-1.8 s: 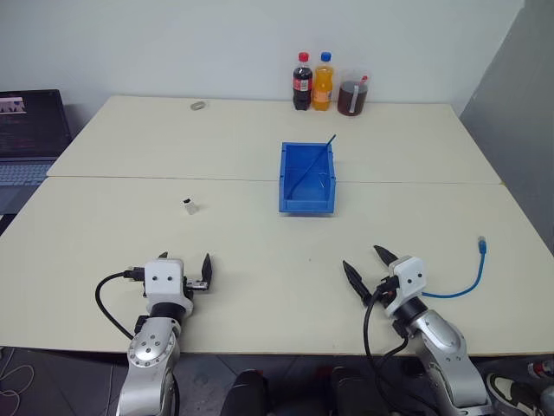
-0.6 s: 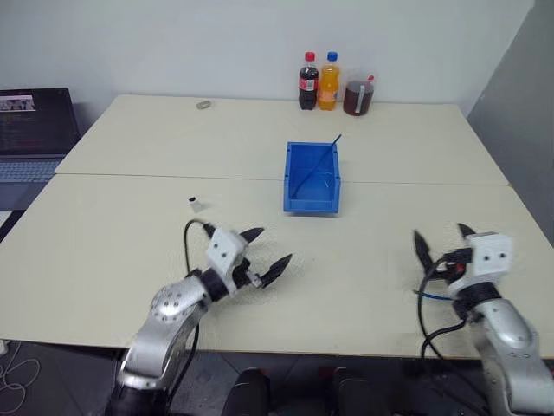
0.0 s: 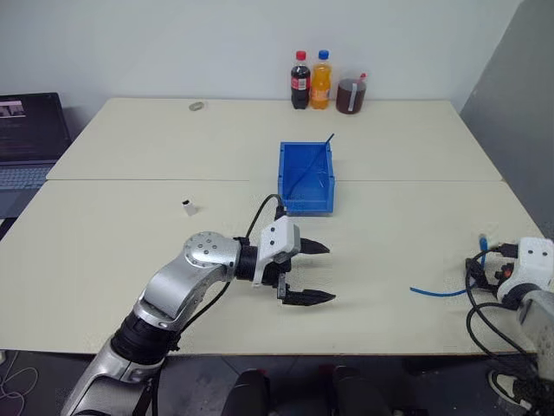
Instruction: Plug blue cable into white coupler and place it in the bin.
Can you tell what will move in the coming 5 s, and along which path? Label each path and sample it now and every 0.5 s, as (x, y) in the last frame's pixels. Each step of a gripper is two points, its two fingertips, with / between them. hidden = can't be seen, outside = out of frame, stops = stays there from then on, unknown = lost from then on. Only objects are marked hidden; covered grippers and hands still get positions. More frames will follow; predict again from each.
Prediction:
blue network cable: (463, 288) (467, 288) (409, 286) (351, 284) (344, 283) (345, 283) (349, 283) (354, 258) (362, 218) (372, 202) (377, 196)
left gripper: (330, 250)/(336, 296) (332, 247)/(337, 293) (280, 263)/(288, 305) (229, 279)/(239, 317) (241, 270)/(252, 306) (266, 267)/(275, 298) (278, 272)/(283, 289) (287, 266)/(289, 273) (295, 244)/(297, 249) (298, 238)/(301, 243) (299, 236)/(301, 241)
right gripper: (467, 259)/(504, 249) (483, 257)/(493, 253) (391, 265)/(397, 260) (299, 272)/(300, 268) (311, 287)/(308, 264) (325, 291)/(326, 259) (328, 288)/(333, 256) (324, 285)/(332, 254) (310, 275)/(321, 250) (300, 241)/(310, 229) (293, 230)/(300, 224)

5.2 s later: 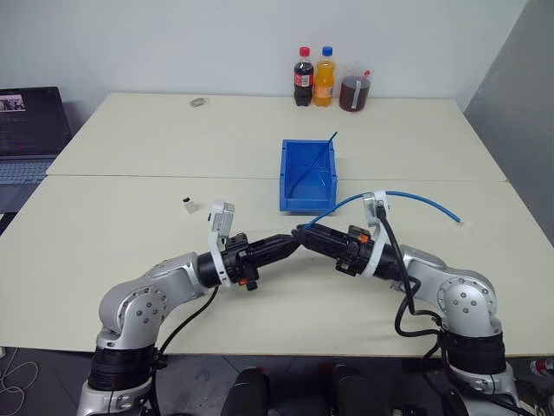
blue network cable: (377, 196) (384, 190) (385, 190) (383, 191) (382, 189) (383, 189) (383, 189) (386, 209) (383, 232) (360, 246) (336, 259)
white coupler: (190, 205) (190, 205) (190, 205) (190, 205) (190, 205) hidden hidden hidden (280, 273) stops
left gripper: (299, 237)/(300, 242) (299, 238)/(302, 244) (268, 261)/(282, 283) (176, 237)/(219, 237) (164, 212)/(206, 209) (168, 205)/(207, 200) (181, 204)/(196, 202) (237, 239)/(246, 246) (285, 270)/(288, 285) stops
right gripper: (292, 231)/(297, 226) (294, 231)/(297, 226) (296, 232)/(299, 227) (298, 232)/(300, 227) (297, 230)/(300, 224) (298, 230)/(301, 224) (299, 230)/(301, 224) (304, 246)/(307, 239) (305, 263)/(307, 257) (289, 267)/(291, 260) (273, 270)/(276, 263)

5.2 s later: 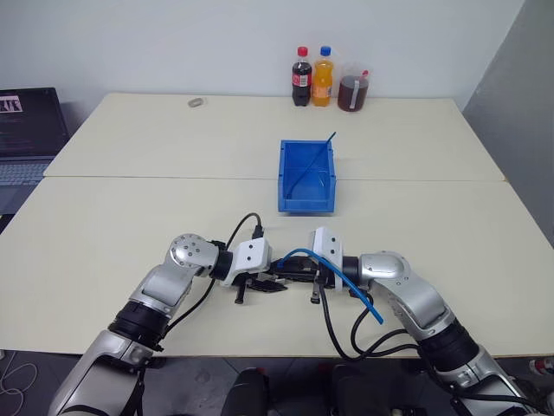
blue network cable: (326, 264) (327, 266) (331, 266) (333, 272) (328, 277) (323, 285) (319, 292) (317, 293) (317, 292) (321, 273) (313, 219)
white coupler: (280, 278) (279, 279) (278, 279) (278, 279) (277, 280) (277, 281) (276, 283) (276, 285) (276, 287) (280, 283) (297, 242)
left gripper: (285, 274)/(288, 289) (284, 275)/(287, 289) (283, 275)/(287, 291) (282, 275)/(286, 291) (282, 276)/(286, 292) (282, 277)/(285, 292) (281, 278)/(285, 293) (282, 281)/(285, 295) (282, 281)/(285, 296) (276, 281)/(280, 300) (267, 243)/(278, 266)
right gripper: (267, 271)/(269, 264) (268, 272)/(270, 265) (272, 272)/(275, 264) (274, 274)/(276, 266) (271, 274)/(274, 267) (270, 276)/(272, 268) (269, 279)/(271, 271) (270, 281)/(271, 274) (270, 283)/(272, 275) (276, 273)/(277, 264) (291, 225)/(298, 215)

